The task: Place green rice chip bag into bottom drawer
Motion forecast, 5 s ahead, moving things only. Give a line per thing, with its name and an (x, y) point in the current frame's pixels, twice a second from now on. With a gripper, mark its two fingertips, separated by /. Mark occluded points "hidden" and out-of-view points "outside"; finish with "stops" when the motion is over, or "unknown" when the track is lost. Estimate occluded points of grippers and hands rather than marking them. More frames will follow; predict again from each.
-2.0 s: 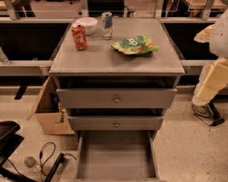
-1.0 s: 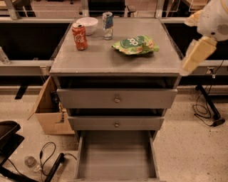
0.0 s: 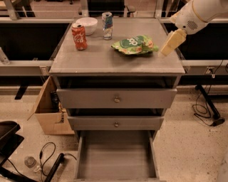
green rice chip bag: (135, 45) (135, 45) (135, 45) (134, 46) (134, 46) (133, 46) (133, 46) (141, 42) (157, 33) (182, 43) (198, 64)
robot gripper with yellow fingers: (161, 55)/(170, 19) (155, 55)/(164, 20) (145, 56)/(152, 23) (138, 56)/(142, 30) (130, 55)/(133, 37) (130, 54)/(133, 39) (131, 52)/(133, 40) (140, 46)/(141, 34) (155, 37)/(156, 24) (180, 47)/(179, 32) (199, 68)/(195, 51)

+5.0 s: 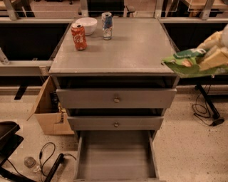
green rice chip bag: (198, 64) (186, 86) (180, 96) (168, 112) (156, 129) (147, 141) (143, 148) (135, 146) (131, 147) stops
robot gripper with yellow fingers: (199, 68)/(195, 51) (193, 90)/(187, 76) (187, 101)/(182, 87) (174, 116)/(170, 103) (161, 132)/(157, 120) (151, 145)/(148, 133) (147, 151)/(145, 140) (136, 148)/(135, 139) (131, 148)/(132, 140) (129, 148)/(131, 140) (129, 147)/(131, 139)

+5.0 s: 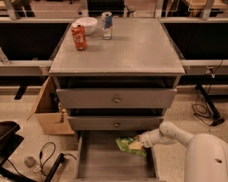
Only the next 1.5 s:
green rice chip bag: (131, 146) (125, 150) (114, 159) (114, 159)
robot gripper with yellow fingers: (129, 147)/(131, 139) (128, 150)/(132, 138) (129, 155)/(135, 135) (136, 160)/(140, 135)

